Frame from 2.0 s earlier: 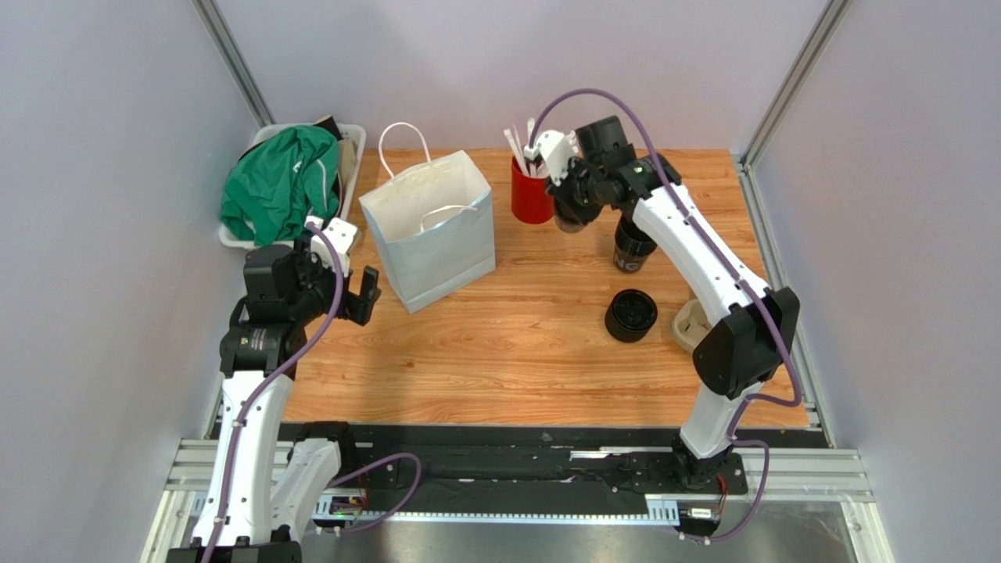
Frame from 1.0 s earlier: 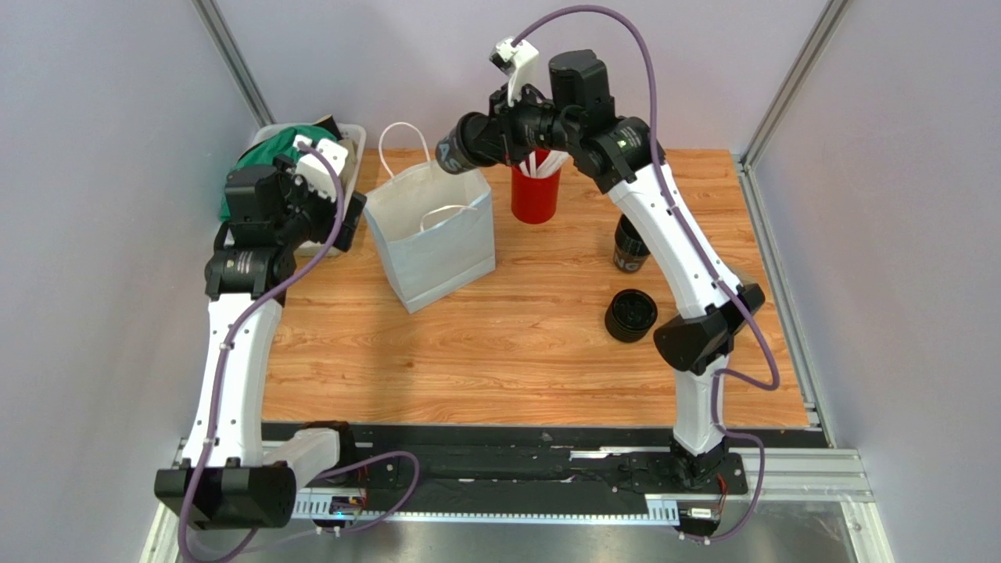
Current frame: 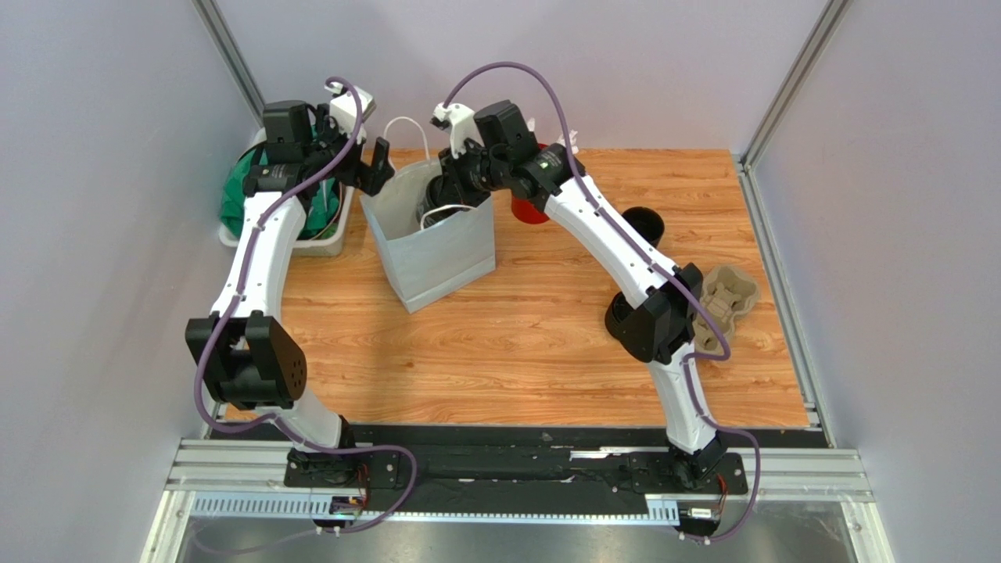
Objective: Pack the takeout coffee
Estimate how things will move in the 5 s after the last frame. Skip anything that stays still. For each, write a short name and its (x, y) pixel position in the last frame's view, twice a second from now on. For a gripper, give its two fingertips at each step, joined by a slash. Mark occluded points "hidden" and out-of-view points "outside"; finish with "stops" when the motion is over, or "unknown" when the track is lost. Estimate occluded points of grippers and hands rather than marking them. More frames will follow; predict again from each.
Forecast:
black lidded coffee cup: (443, 197) (449, 208) (460, 222) (474, 240) (482, 247) hidden hidden hidden hidden hidden hidden
white paper bag: (430, 228) (436, 229) (443, 237) (452, 253) (460, 262) (465, 263) (468, 263) stops
robot's left gripper: (356, 149)/(392, 171) (369, 152)/(402, 175) (394, 188)/(400, 193) (414, 203)/(415, 204) (415, 206)/(417, 207) (421, 209)/(421, 209) (418, 203)/(418, 203) (416, 199)/(416, 199) (423, 202)/(439, 215) (429, 198)/(445, 209) (426, 187)/(441, 195)
robot's right gripper: (441, 201)/(442, 200) (446, 212)/(447, 212) (456, 224)/(456, 224) (468, 235)/(469, 235) (485, 250)/(486, 249) (491, 256)/(492, 256) (494, 255)/(495, 255) stops

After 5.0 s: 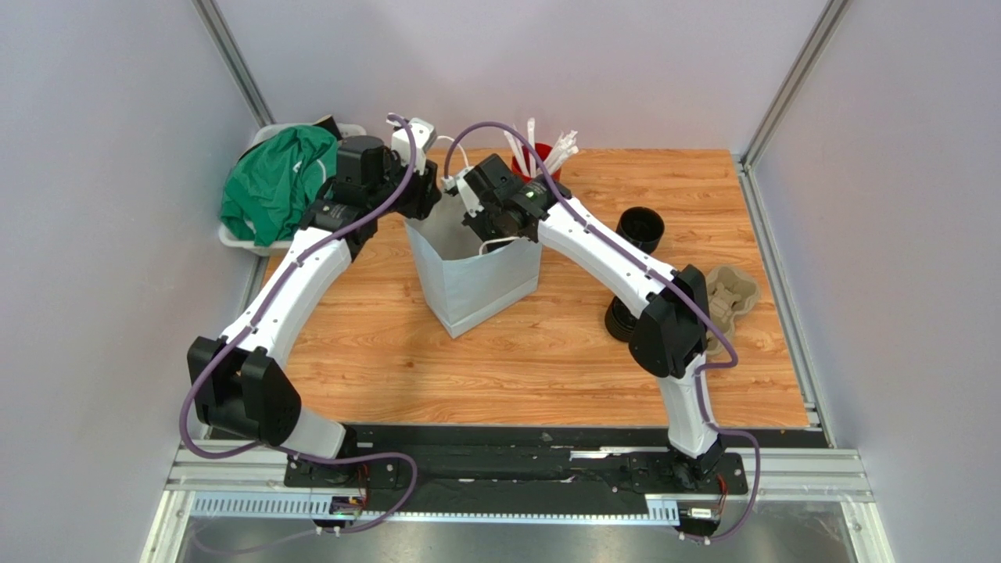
white paper bag: (474, 260) (476, 258) (478, 257) (480, 256) (482, 255) (483, 255) (486, 254) (489, 253) (491, 252) (496, 258) (489, 254)
robot's right gripper: (498, 251)/(499, 250) (500, 255)/(501, 254) (503, 257)/(504, 256) (504, 257)/(504, 257) (504, 261)/(504, 260) (505, 263)/(505, 262) (512, 255)/(513, 255) (512, 256)/(512, 255) (509, 256)/(520, 248) (497, 245)/(521, 225) (495, 238)/(520, 217)

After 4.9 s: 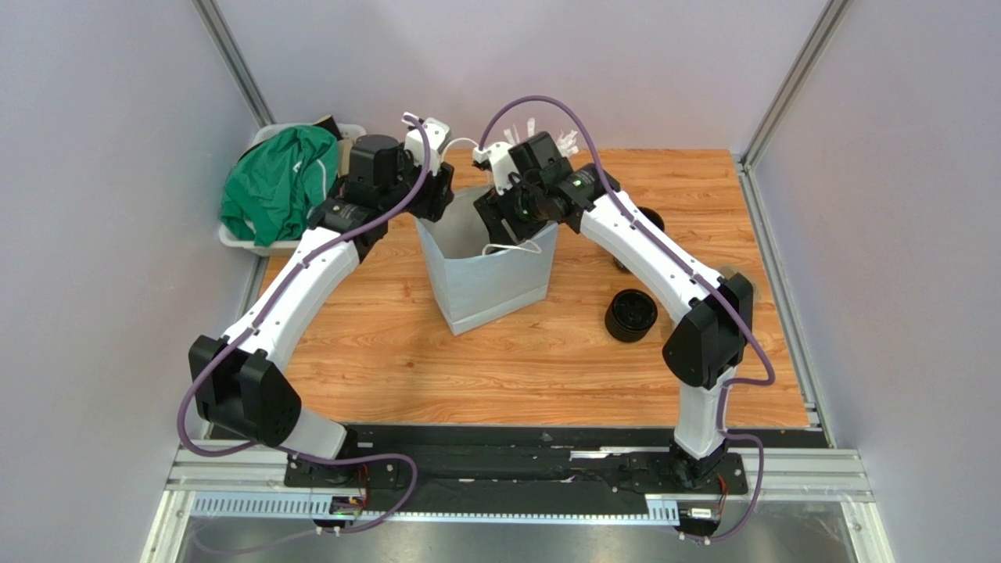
white wrapped straw: (549, 164) hidden (549, 164) (549, 164) (549, 164) (549, 164) (549, 164) (550, 162) (554, 153) (552, 153) (530, 185)
robot's left gripper: (431, 184)/(452, 195) (433, 183)/(458, 200) (417, 166)/(452, 196) (377, 197)/(411, 232) (370, 209)/(405, 242) (368, 214)/(403, 245) (371, 213)/(405, 244) (373, 214)/(407, 245) (374, 218)/(408, 248) (373, 216)/(407, 247) (356, 213)/(395, 240)
robot's right gripper: (495, 242)/(520, 222) (504, 190)/(532, 167) (563, 138)/(588, 132) (558, 149)/(577, 145) (558, 151)/(572, 148) (559, 153)/(565, 152) (562, 156)/(562, 156) (559, 148)/(559, 148) (573, 129)/(573, 129) (595, 114)/(595, 114) (557, 166)/(557, 166)

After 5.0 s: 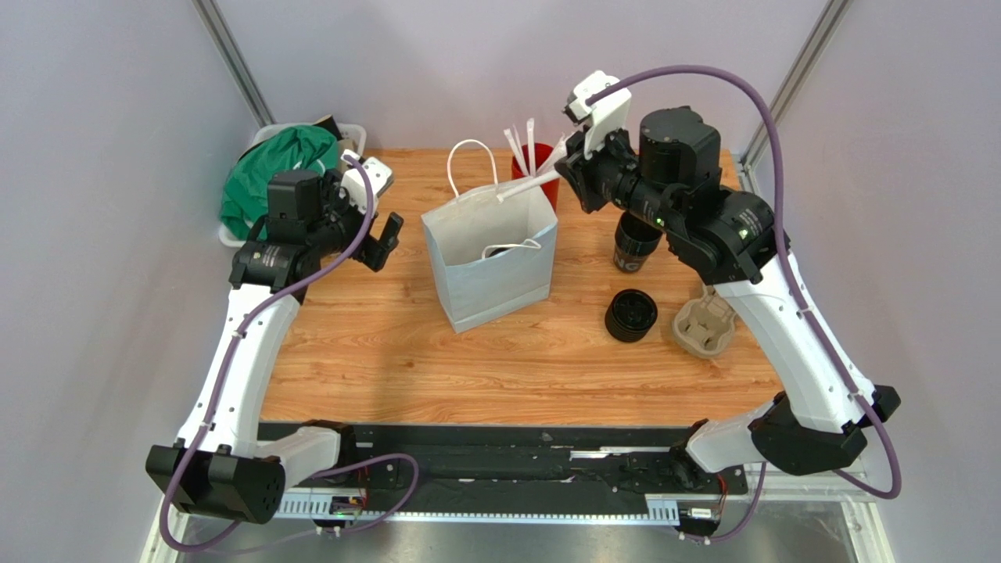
white wrapped straw: (532, 183) (496, 219) hidden hidden hidden hidden hidden hidden hidden hidden hidden
robot's left gripper: (357, 213)/(396, 241) (353, 213)/(393, 239) (351, 215)/(391, 241) (352, 214)/(392, 240) (349, 215)/(390, 240) (349, 215)/(390, 240) (346, 214)/(387, 239) (347, 214)/(389, 239) (334, 183)/(380, 209) (290, 171)/(345, 191) (278, 176)/(331, 188)
robot's right gripper: (559, 164)/(559, 164) (500, 205)/(500, 205) (461, 219)/(461, 219) (462, 224)/(462, 224) (459, 240)/(464, 230) (441, 249)/(460, 214) (453, 206)/(490, 160) (595, 141)/(655, 109) (637, 169)/(686, 151) (644, 166)/(692, 152) (652, 167)/(702, 153)

